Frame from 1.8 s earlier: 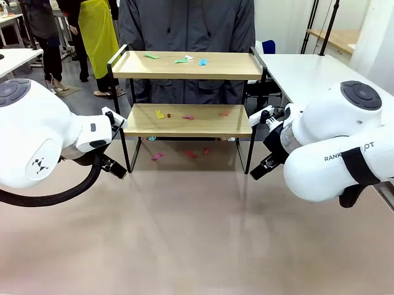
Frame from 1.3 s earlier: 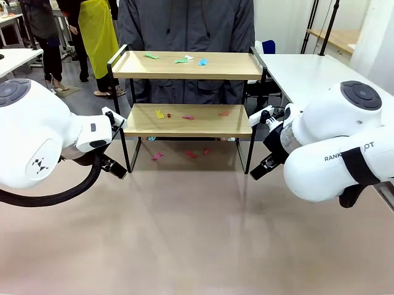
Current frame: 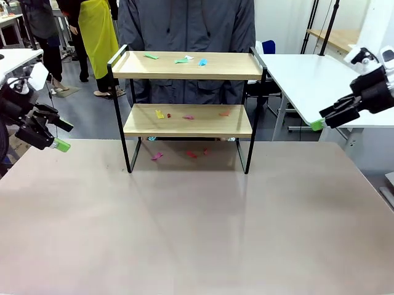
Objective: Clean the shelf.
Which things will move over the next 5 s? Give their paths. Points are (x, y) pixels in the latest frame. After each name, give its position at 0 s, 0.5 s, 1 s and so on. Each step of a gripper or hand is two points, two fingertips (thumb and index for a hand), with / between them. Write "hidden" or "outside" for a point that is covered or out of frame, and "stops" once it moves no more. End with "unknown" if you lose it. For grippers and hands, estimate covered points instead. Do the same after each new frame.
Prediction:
turquoise microfiber duster: (169, 139) (169, 139) (169, 139) (169, 139) (169, 139) (169, 139) (169, 139) (162, 137) (136, 116) (112, 101) (104, 100)
hand on the left: outside outside outside outside outside outside outside outside (117, 98)/(109, 108) (107, 95)/(98, 104) (99, 94)/(90, 103)
robot's left gripper: (67, 149)/(71, 130) (71, 150)/(76, 131) (70, 146)/(74, 127) (63, 134)/(67, 116) (61, 131)/(67, 114) (60, 127)/(65, 109) (57, 124)/(62, 105) stops
robot's right gripper: (322, 115)/(313, 125) (317, 117)/(311, 129) (322, 116)/(317, 127) (326, 111)/(324, 122) (321, 112)/(322, 122) (324, 111)/(325, 122) (324, 107)/(324, 118) stops

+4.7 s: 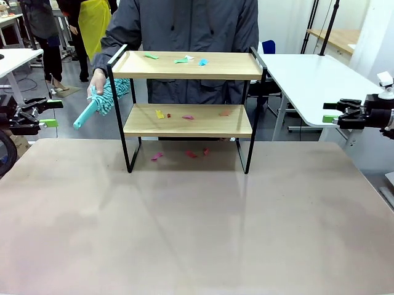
turquoise microfiber duster: (105, 100) (103, 101) (101, 97) (98, 85) (95, 79) stops
hand on the left: (100, 93)/(91, 102) (99, 95)/(89, 103) (97, 90)/(88, 100) (94, 77)/(85, 87) (89, 73)/(81, 85) (87, 72)/(79, 84) (87, 72)/(79, 84) (86, 73)/(78, 85) (86, 74)/(78, 85) (86, 74)/(78, 85) (92, 73)/(83, 85)
robot's left gripper: (57, 124)/(62, 105) (57, 124)/(62, 105) (57, 124)/(62, 105) (49, 110)/(49, 92) (46, 84)/(37, 75) (47, 85)/(37, 76) (60, 81)/(43, 73) (80, 98)/(58, 90) (86, 102)/(61, 96) (80, 102)/(73, 101) (77, 102)/(71, 100)

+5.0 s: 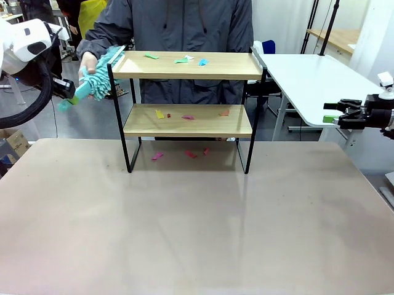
turquoise microfiber duster: (95, 78) (96, 84) (86, 77) (92, 86) (60, 97) (33, 112) (26, 145) (32, 160) (35, 162) stops
hand on the left: (92, 73)/(83, 85) (96, 74)/(86, 87) (113, 113)/(103, 115) outside outside outside outside outside outside outside outside
robot's left gripper: (77, 102)/(71, 100) (72, 101)/(69, 100) (61, 98)/(57, 97) (67, 102)/(64, 101) (37, 102)/(33, 101) outside outside outside outside stops

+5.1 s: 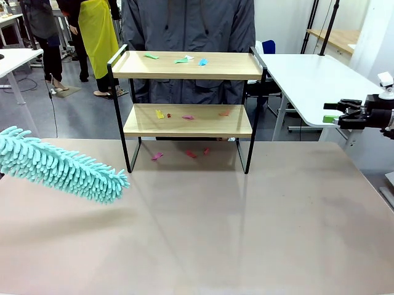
turquoise microfiber duster: (36, 162) (36, 162) (36, 162) (36, 162) (36, 162) (39, 157) (67, 118) (129, 42) (145, 21) (184, 22) (228, 18)
hand on the left: outside (169, 102)/(165, 107) (182, 38)/(178, 44) (182, 43)/(176, 53) (183, 44)/(177, 53) (183, 43)/(177, 53) (182, 42)/(176, 53) outside outside outside outside
robot's left gripper: outside outside outside outside outside outside outside (38, 9)/(35, 9) (65, 11)/(62, 11) (159, 24)/(152, 24) (227, 26)/(219, 27)

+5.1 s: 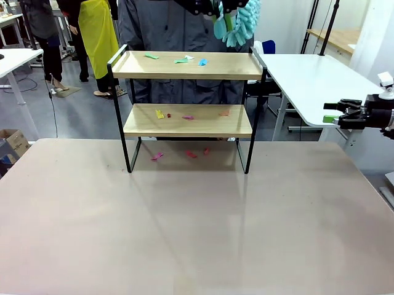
turquoise microfiber duster: (236, 17) (230, 34) (229, 54) (230, 65) (193, 55) (138, 44) (101, 33) (124, 24) (134, 19) (114, 54) (90, 114)
thin green paper scrap: (151, 57) (151, 57) (151, 57) (151, 57) (151, 57) hidden (106, 116) (105, 147) stops
wide green paper scrap: (181, 61) (181, 61) (181, 61) (181, 61) (181, 61) hidden (113, 143) (119, 163) stops
white paper scrap: (189, 58) (189, 58) (189, 58) (189, 58) (189, 58) hidden hidden (110, 145) (109, 156) stops
blue paper scrap: (203, 62) (203, 62) (203, 62) (203, 62) hidden hidden (102, 130) (112, 174) (112, 175) hidden hidden
robot's left gripper: (229, 25)/(222, 26) (229, 38)/(223, 39) (234, 66)/(228, 67) (234, 70)/(228, 71) (197, 58)/(191, 59) (131, 53)/(125, 53) (89, 39)/(82, 38) (100, 34)/(93, 32) (106, 10)/(100, 10) (5, 46)/(2, 45) outside

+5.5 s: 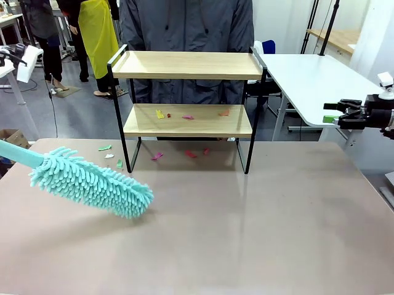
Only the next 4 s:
turquoise microfiber duster: (67, 175) (67, 176) (67, 176) (67, 176) (67, 176) (67, 176) (76, 170) (122, 150) (169, 165)
robot's left gripper: outside outside outside outside outside outside outside (53, 139)/(51, 137) (128, 172)/(124, 170)

